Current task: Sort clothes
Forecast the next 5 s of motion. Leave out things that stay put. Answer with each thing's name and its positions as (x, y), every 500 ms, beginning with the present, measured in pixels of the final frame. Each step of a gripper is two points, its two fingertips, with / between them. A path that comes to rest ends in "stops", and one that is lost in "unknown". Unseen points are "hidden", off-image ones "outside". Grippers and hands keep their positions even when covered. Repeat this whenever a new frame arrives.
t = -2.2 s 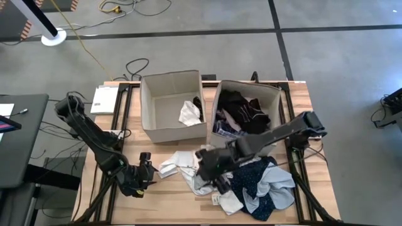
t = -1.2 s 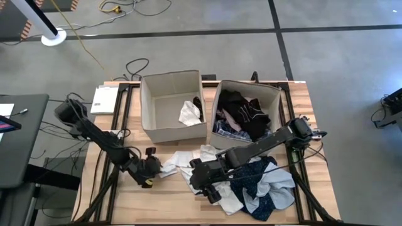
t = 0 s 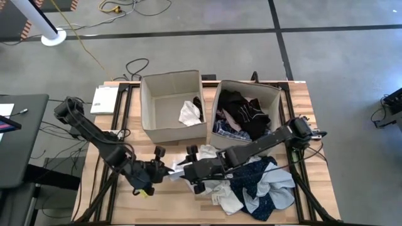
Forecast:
white sock: (180, 167) (181, 166) (179, 164) (180, 147) (182, 119) (180, 94) (180, 97) (182, 104) (185, 112) (186, 115) (186, 115)
robot's left gripper: (174, 172)/(174, 172) (177, 175)/(177, 175) (178, 173)/(177, 175) (164, 161)/(162, 172) (159, 166)/(158, 177) (163, 172)/(161, 182) (166, 172)/(164, 182) (171, 175)/(169, 185) (176, 171)/(174, 181) (179, 168)/(177, 178) (181, 171)/(179, 180)
robot's right gripper: (180, 176)/(178, 165) (177, 171)/(175, 161) (176, 166)/(176, 166) (177, 152)/(177, 152) (181, 112)/(181, 112) (180, 89)/(180, 89) (177, 90)/(177, 89) (181, 99)/(182, 96) (183, 109)/(185, 99) (186, 118)/(187, 106) (199, 150)/(195, 135)

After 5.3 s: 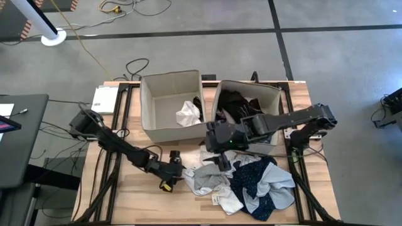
white sock: (194, 181) (195, 181) (192, 179) (187, 169) (186, 168) (185, 174) (183, 173) (187, 169) (197, 164) (195, 139) (192, 123)
gray sock: (209, 176) (209, 176) (207, 176) (203, 174) stops
robot's left gripper: (186, 170)/(184, 179) (186, 173)/(186, 174) (184, 169)/(184, 170) (182, 159)/(182, 159) (182, 160)/(182, 160) (180, 165)/(180, 165) (182, 162)/(182, 162) (181, 155)/(181, 156) (171, 153)/(170, 162) (170, 165)/(168, 174) (170, 172)/(167, 181)
robot's right gripper: (204, 162)/(200, 147) (209, 174)/(205, 159) (209, 180)/(205, 165) (201, 180)/(200, 165) (193, 176)/(193, 162) (187, 177)/(185, 162) (188, 177)/(186, 170) (189, 175)/(189, 175) (196, 160)/(196, 160) (195, 128)/(195, 128) (194, 115)/(194, 115)

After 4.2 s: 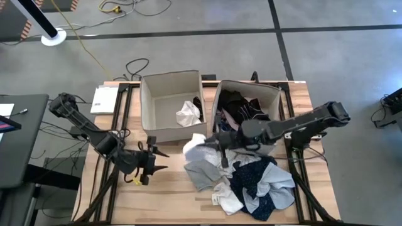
white sock: (197, 148) (193, 132) (190, 117) (191, 110) (192, 108) (193, 104) (193, 97) (190, 90) (179, 98) (175, 105) (179, 109)
robot's left gripper: (169, 158)/(168, 167) (170, 169)/(168, 178) (170, 172)/(167, 181) (167, 175)/(165, 184) (167, 175)/(165, 183) (167, 174)/(164, 182) (167, 174)/(165, 182) (168, 170)/(165, 178) (164, 174)/(161, 182) (163, 177)/(158, 185) (162, 177)/(158, 185)
robot's right gripper: (197, 145)/(197, 145) (194, 121)/(194, 121) (194, 108)/(194, 108) (195, 102)/(195, 102) (195, 97)/(195, 97) (197, 92)/(197, 92) (198, 86)/(198, 86) (191, 81)/(191, 81) (174, 90)/(174, 90) (172, 95)/(172, 95) (176, 102)/(176, 100)

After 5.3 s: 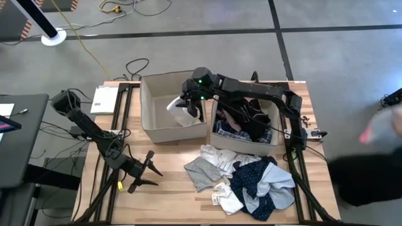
white sock: (180, 110) (179, 105) (178, 105) (184, 111) (187, 112) (189, 113) stops
robot's left gripper: (162, 177)/(158, 185) (163, 177)/(158, 185) (163, 177)/(158, 185) (163, 177)/(158, 185) (163, 176)/(159, 184) (164, 175)/(160, 183) (168, 173)/(164, 181) (178, 178)/(174, 186) (187, 182)/(184, 190) stops
robot's right gripper: (176, 106)/(176, 101) (176, 104)/(176, 95) (177, 104)/(177, 93) (185, 115)/(184, 103) (201, 141)/(198, 128) (215, 163)/(211, 150) (221, 194)/(217, 181) (224, 209)/(221, 196) (225, 215)/(225, 202) (227, 212)/(227, 201) (228, 206)/(228, 201)

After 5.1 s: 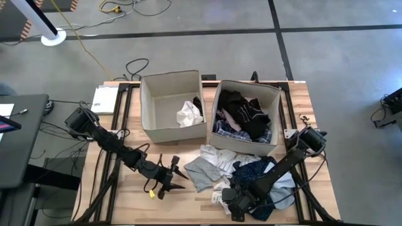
white sock: (224, 198) (218, 200) (212, 201) (206, 195) (202, 189) (196, 182) (195, 180) (195, 180) (188, 158) (181, 131) (179, 110)
robot's left gripper: (188, 180)/(185, 188) (188, 180)/(185, 188) (189, 183)/(185, 191) (189, 183)/(185, 193) (191, 179)/(186, 192) (193, 176)/(188, 190) (198, 175)/(195, 183) (196, 179)/(196, 179) (187, 161)/(187, 161) (181, 129)/(181, 129) (177, 100)/(177, 100)
robot's right gripper: (228, 204)/(228, 202) (224, 206)/(224, 206) (213, 204)/(213, 204) (208, 198)/(208, 198) (205, 190)/(205, 190) (199, 182)/(199, 182) (196, 177)/(196, 177) (204, 184)/(203, 180) (221, 192)/(221, 180) (228, 202)/(229, 190) (229, 205)/(230, 194)

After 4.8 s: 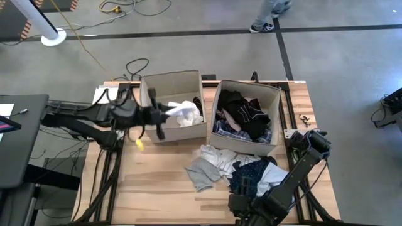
robot's left gripper: (180, 108)/(180, 108) (175, 99)/(175, 99) (178, 103)/(178, 109) (175, 95)/(176, 105) (175, 119)/(171, 131) (184, 155)/(176, 165) (198, 159)/(192, 168) (206, 150)/(202, 156) (205, 150)/(201, 155) (206, 148)/(204, 150) (205, 152)/(205, 152)

